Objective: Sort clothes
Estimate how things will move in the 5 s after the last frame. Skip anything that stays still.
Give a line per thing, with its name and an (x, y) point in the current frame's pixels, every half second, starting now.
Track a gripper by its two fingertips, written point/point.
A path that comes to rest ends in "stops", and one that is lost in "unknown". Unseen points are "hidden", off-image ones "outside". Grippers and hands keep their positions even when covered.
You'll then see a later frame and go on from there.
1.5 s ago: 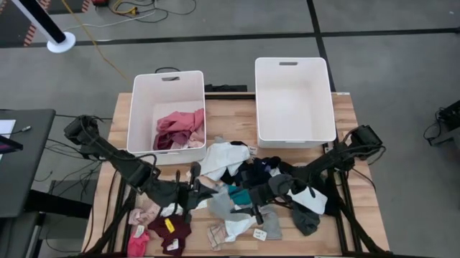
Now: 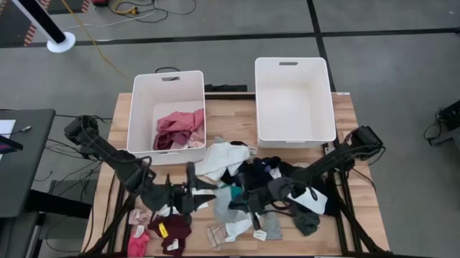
light gray sock: (227, 205) (233, 191) (247, 165) (268, 124) (284, 102) (282, 109) (275, 118) (273, 123) (274, 126) stops
robot's left gripper: (218, 188)/(217, 196) (201, 193)/(200, 205) (188, 212)/(185, 225) (184, 208)/(181, 221) (183, 210)/(180, 224) (182, 213)/(179, 226) (175, 219)/(172, 232) (174, 220)/(170, 234) (167, 226)/(164, 238) (170, 224)/(167, 235) (171, 224)/(170, 234)
robot's right gripper: (223, 208)/(223, 207) (229, 200)/(229, 200) (251, 154)/(251, 154) (278, 104)/(278, 104) (295, 82)/(295, 82) (288, 95)/(288, 95) (285, 105)/(285, 104) (283, 118)/(284, 117) (282, 116)/(286, 110) (280, 116)/(286, 106) (280, 138)/(281, 125)

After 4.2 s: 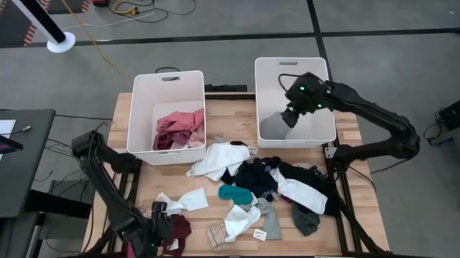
maroon garment with tag: (171, 233) (171, 233) (171, 233) (172, 233) (174, 234) (178, 234) (185, 232) (197, 230) stops
robot's left gripper: (169, 225)/(166, 237) (171, 223)/(168, 235) (173, 226)/(171, 236) (175, 224)/(173, 232) (178, 230)/(178, 230) (184, 227)/(184, 227) (194, 221)/(194, 221) (208, 219)/(208, 219) (214, 219)/(214, 219) (215, 220)/(215, 220) (207, 214)/(205, 222)
robot's right gripper: (281, 115)/(287, 106) (280, 123)/(284, 112) (280, 147)/(279, 133) (281, 172)/(276, 157) (266, 205)/(260, 190) (254, 225)/(248, 211) (228, 231)/(223, 218) (212, 227)/(208, 214) (211, 227)/(207, 214) (207, 216)/(207, 215) (207, 214)/(207, 214)

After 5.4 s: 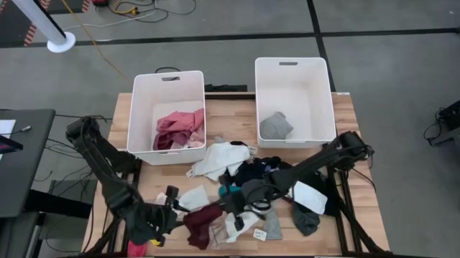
maroon garment with tag: (201, 224) (211, 187) (205, 161) (197, 140) (184, 120) (183, 119) (183, 118) (187, 117) (190, 121) (190, 129) (190, 129)
robot's left gripper: (190, 213)/(188, 223) (186, 207)/(184, 216) (192, 207)/(190, 216) (193, 205)/(192, 214) (193, 205)/(192, 214) (193, 205)/(192, 214) (194, 203)/(193, 212) (196, 200)/(196, 208) (196, 200)/(196, 209) (196, 201)/(195, 210) (188, 212)/(186, 221)
robot's right gripper: (207, 208)/(207, 208) (210, 180)/(210, 180) (207, 148)/(207, 148) (198, 118)/(198, 118) (178, 96)/(178, 96) (176, 110)/(176, 110) (182, 79)/(182, 79) (189, 89)/(190, 86) (196, 105)/(199, 96) (198, 106)/(201, 97) (199, 127)/(198, 114)

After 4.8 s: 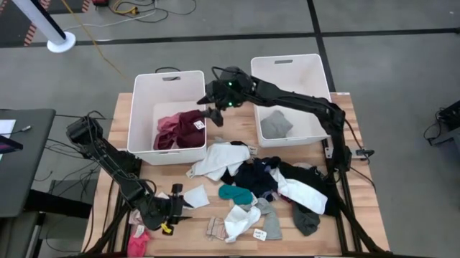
bright pink sock: (138, 242) (138, 242) (138, 242) (138, 242) (138, 242) (139, 242) (147, 240) (162, 230) (184, 209) (200, 189) (206, 182)
robot's left gripper: (194, 209)/(192, 218) (175, 212)/(173, 221) (156, 220)/(154, 229) (149, 228)/(147, 237) (151, 232)/(149, 241) (145, 233)/(142, 244) (146, 236)/(145, 237) (169, 228)/(169, 228) (193, 208)/(193, 208) (206, 184)/(206, 185) (212, 179)/(212, 179)
robot's right gripper: (197, 115)/(198, 103) (208, 151)/(205, 137) (232, 178)/(225, 163) (244, 196)/(236, 182) (249, 205)/(240, 190) (253, 213)/(244, 199) (251, 216)/(243, 201) (245, 219)/(236, 204) (232, 220)/(225, 204) (219, 211)/(215, 195) (213, 186)/(216, 171)

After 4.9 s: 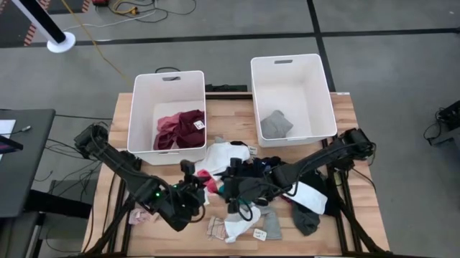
bright pink sock: (206, 182) (208, 183) (209, 183) (211, 181) (214, 170) (210, 154) (203, 130) (182, 128) (179, 116) (179, 106) (187, 116)
robot's left gripper: (211, 179)/(211, 179) (215, 182)/(215, 182) (215, 184)/(215, 185) (195, 180)/(196, 190) (181, 187)/(182, 196) (178, 186)/(180, 194) (181, 184)/(183, 192) (183, 184)/(185, 193) (184, 186)/(186, 195) stops
robot's right gripper: (213, 191)/(214, 175) (212, 185)/(214, 171) (213, 178)/(213, 177) (213, 176)/(213, 176) (214, 165)/(214, 165) (209, 147)/(209, 146) (201, 121)/(201, 121) (179, 120)/(179, 120) (170, 112)/(170, 111) (177, 98)/(177, 94) (182, 110)/(185, 99)

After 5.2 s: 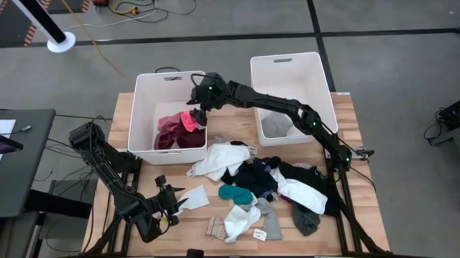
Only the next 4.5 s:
bright pink sock: (190, 120) (195, 123) (199, 120) (202, 116) (205, 112) stops
pale pink sock: (148, 211) (148, 211) (148, 211) (148, 211) (148, 211) (150, 210) (151, 209) (154, 207) (159, 204) (165, 198)
robot's left gripper: (186, 190)/(188, 198) (186, 190)/(188, 198) (184, 188)/(186, 197) (172, 193)/(173, 202) (153, 205)/(155, 214) (152, 206)/(154, 213) (154, 208)/(154, 208) (154, 207)/(154, 207) (156, 199)/(156, 199) (164, 191)/(164, 191)
robot's right gripper: (186, 114)/(188, 103) (196, 115)/(199, 104) (196, 113)/(197, 101) (197, 115)/(198, 102) (206, 135)/(204, 121) (215, 149)/(211, 134) (217, 153)/(213, 139) (218, 161)/(213, 147) (217, 176)/(210, 161) (213, 192)/(205, 178)

